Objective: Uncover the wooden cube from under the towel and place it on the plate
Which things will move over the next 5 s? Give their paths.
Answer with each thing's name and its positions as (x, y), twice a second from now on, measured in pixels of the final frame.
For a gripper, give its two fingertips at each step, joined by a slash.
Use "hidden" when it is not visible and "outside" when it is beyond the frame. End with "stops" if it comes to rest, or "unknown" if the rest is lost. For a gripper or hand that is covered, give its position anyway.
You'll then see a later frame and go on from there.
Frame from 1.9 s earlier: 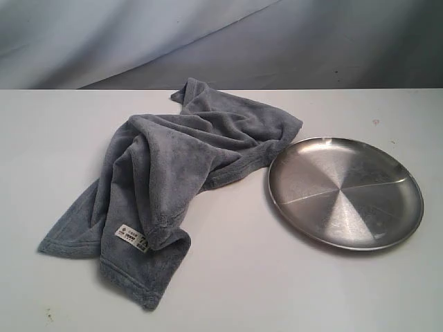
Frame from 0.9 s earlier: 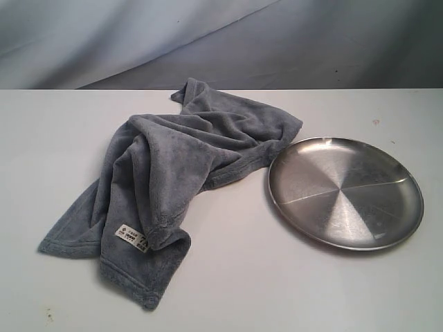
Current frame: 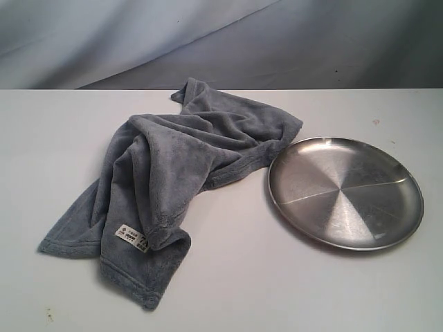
robot's right gripper: outside (367, 21)/(367, 21) (246, 98)/(246, 98) (198, 144)/(198, 144) (149, 151)/(149, 151) (192, 107)/(192, 107) (245, 105)/(245, 105) (236, 156)/(236, 156) (155, 206)/(155, 206) (106, 288)/(118, 270) (116, 303)/(138, 263)

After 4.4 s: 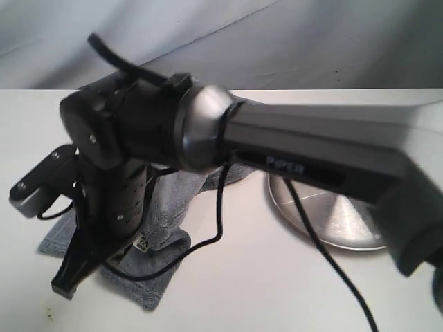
grey towel: (166, 177) (167, 174) (168, 171) (170, 167) (183, 156) (197, 144) (205, 137) (205, 137) (206, 137) (209, 122) (232, 119)
robot's right gripper: (107, 262)/(112, 256) (116, 303)/(138, 263) (127, 294)/(134, 282) (92, 219)/(93, 217) (151, 56)/(153, 55) (224, 34)/(230, 32) (180, 60)/(218, 41) (129, 150)/(164, 118) (150, 141)/(155, 137) (208, 53)/(210, 52) (277, 35)/(280, 35)

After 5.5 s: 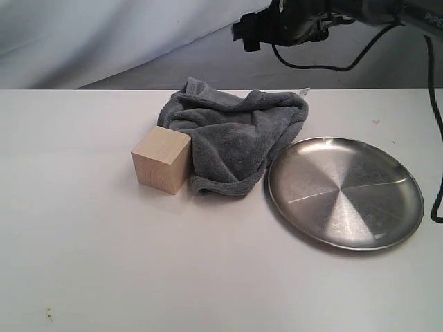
wooden cube: (162, 160) (162, 160) (162, 160) (162, 160) (162, 160) (161, 160) (146, 149) (175, 137) (278, 127) (357, 133) (358, 157)
robot's right gripper: (253, 44)/(298, 39) (149, 120)/(197, 92) (136, 145)/(178, 114) (126, 165)/(164, 131) (135, 160)/(169, 122) (138, 166)/(168, 134) (122, 168)/(154, 138) (113, 116)/(151, 85) (210, 104)/(247, 66) (329, 128)/(376, 102) (317, 152)/(361, 136)

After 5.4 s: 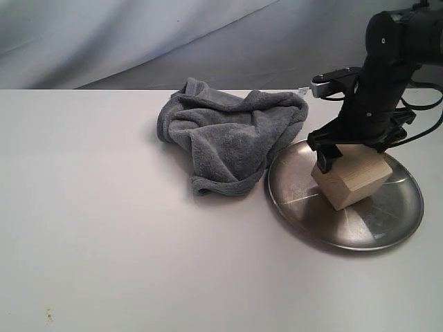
robot's right gripper: (323, 169)/(367, 156) (319, 171)/(364, 160) (334, 131)/(362, 125) (404, 120)/(404, 120) outside outside outside outside outside outside outside

